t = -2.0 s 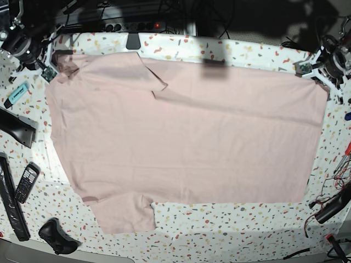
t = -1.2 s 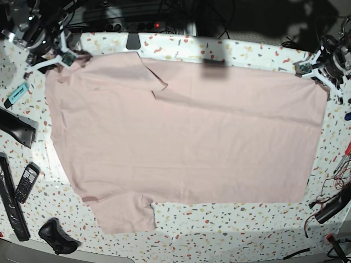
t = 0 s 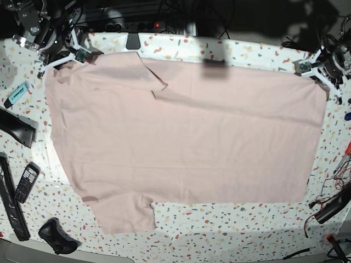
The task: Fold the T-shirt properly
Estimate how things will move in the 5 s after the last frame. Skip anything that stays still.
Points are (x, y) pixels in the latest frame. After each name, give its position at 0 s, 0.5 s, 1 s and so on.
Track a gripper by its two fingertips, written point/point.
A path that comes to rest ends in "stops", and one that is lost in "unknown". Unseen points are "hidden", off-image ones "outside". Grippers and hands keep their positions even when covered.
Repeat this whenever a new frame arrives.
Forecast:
pink T-shirt: (179, 136) (179, 136) (179, 136) (179, 131) (178, 123) (178, 115) stops
robot's left gripper: (312, 67)/(312, 67) (312, 67)/(312, 67) (312, 67)/(312, 67) (312, 67)/(312, 67) (319, 56)/(319, 56) (325, 52)/(324, 45) (327, 88)/(323, 73) (333, 160)/(321, 155) (330, 184)/(319, 186) (317, 178)/(309, 180) (311, 172)/(302, 173)
robot's right gripper: (74, 45)/(69, 57) (80, 50)/(75, 62) (69, 53)/(65, 65) (65, 68)/(64, 72) (57, 56)/(57, 57) (61, 40)/(59, 45) (59, 71)/(55, 77) (65, 111)/(59, 114) (90, 117)/(84, 120) (89, 113)/(84, 116) (89, 113)/(84, 116)

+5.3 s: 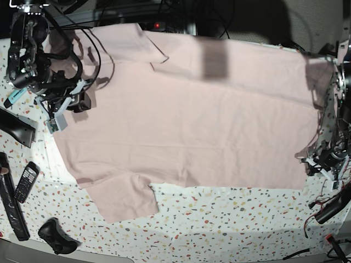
pink T-shirt: (178, 115) (178, 115) (178, 115) (178, 115) (178, 115) (178, 115) (178, 115) (178, 117) (182, 114) (184, 106) (187, 97)
robot's left gripper: (319, 178)/(308, 179) (312, 173)/(300, 173) (302, 170)/(298, 170) (303, 169)/(302, 169) (300, 169)/(299, 169) (299, 169)/(298, 169) (299, 170)/(298, 170) (303, 173)/(302, 173) (321, 178)/(320, 178) (331, 168)/(330, 168) (341, 153)/(340, 154)
robot's right gripper: (89, 115)/(84, 118) (90, 116)/(84, 118) (90, 118)/(85, 121) (83, 152)/(78, 154) (74, 171)/(57, 174) (70, 176)/(55, 174) (76, 156)/(69, 157) (75, 174)/(74, 174) (70, 167)/(69, 167) (50, 150)/(49, 151) (61, 117)/(61, 118)

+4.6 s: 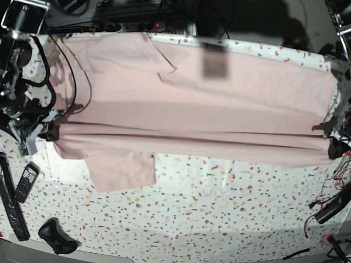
pink T-shirt: (185, 104) (188, 95) (188, 94) (188, 94) (188, 94) (188, 94) (188, 94) (188, 93) (189, 91) (191, 89) (191, 88)
robot's left gripper: (335, 163)/(334, 163) (341, 149)/(340, 149) (339, 134)/(339, 134) outside/(343, 140) (339, 148)/(328, 149) stops
robot's right gripper: (51, 145)/(51, 145) (62, 111)/(62, 111) (68, 102)/(64, 103) (66, 142)/(54, 145) (84, 167)/(75, 167) (93, 168)/(84, 168) (116, 164)/(106, 165) (111, 167)/(111, 167) (128, 151)/(127, 151) (149, 114)/(149, 114) (175, 79)/(174, 80)

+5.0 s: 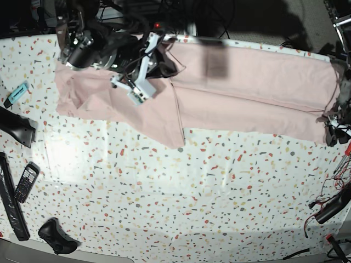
robot's right gripper: (175, 79)/(174, 80) (169, 92)/(158, 105) (179, 88)/(169, 99) (180, 94)/(171, 103) (171, 101)/(169, 104) (172, 110)/(171, 111) (173, 106)/(170, 109) (169, 105)/(161, 111) (164, 108)/(162, 110) (166, 99)/(166, 100) (187, 88)/(186, 88)

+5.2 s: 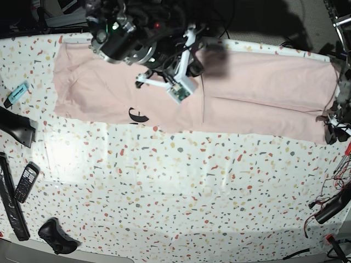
pink T-shirt: (191, 89) (191, 89) (191, 89) (191, 89) (191, 89) (191, 89) (191, 89) (191, 89) (194, 89) (206, 89) (210, 89)
robot's left gripper: (339, 148)/(328, 149) (339, 147)/(328, 149) outside/(343, 132) (344, 121)/(335, 123) (341, 122)/(331, 124) (338, 121)/(328, 124) (330, 118)/(320, 121) (327, 118)/(319, 120) (321, 117)/(319, 117) (338, 119)/(337, 119) (339, 133)/(338, 133)
robot's right gripper: (203, 82)/(202, 82) (218, 79)/(209, 89) (162, 107)/(152, 113) (135, 109)/(125, 114) stops

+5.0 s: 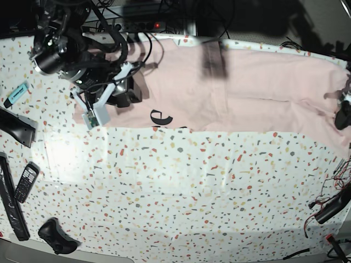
pink T-shirt: (210, 89) (192, 88) (184, 88) stops
robot's left gripper: (339, 133)/(338, 133) (284, 125)/(283, 124) (261, 117)/(260, 116) (263, 117)/(259, 115) (275, 126)/(264, 118) (294, 104)/(281, 96) (292, 104)/(279, 96) (272, 99)/(271, 98) (254, 91)/(253, 90) (255, 97)/(249, 89) (289, 128)/(279, 122)
robot's right gripper: (137, 108)/(127, 114) (137, 108)/(127, 114) (137, 110)/(127, 115) (137, 110)/(127, 116) (137, 110)/(127, 116) (137, 110)/(127, 116) (137, 110)/(127, 116) (137, 110)/(127, 116) (137, 110)/(127, 116) (137, 110)/(127, 116) (110, 110)/(100, 116)

